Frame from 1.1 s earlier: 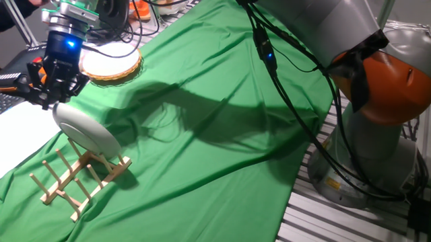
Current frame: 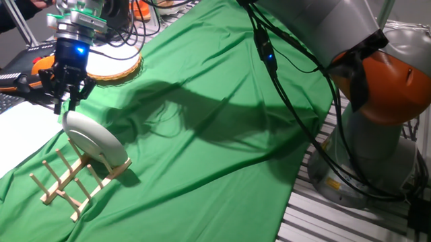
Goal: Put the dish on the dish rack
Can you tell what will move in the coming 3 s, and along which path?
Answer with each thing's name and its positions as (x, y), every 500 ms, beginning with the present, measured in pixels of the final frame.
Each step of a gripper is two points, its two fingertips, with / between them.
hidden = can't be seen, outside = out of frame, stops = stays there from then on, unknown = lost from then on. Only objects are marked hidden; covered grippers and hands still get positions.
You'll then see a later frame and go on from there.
gripper: (55, 112)/(68, 113) (58, 112)/(70, 113) (58, 97)/(70, 98) (64, 91)/(70, 89) (75, 81)/(75, 81) (80, 81)/(80, 81) (79, 82)/(79, 82)

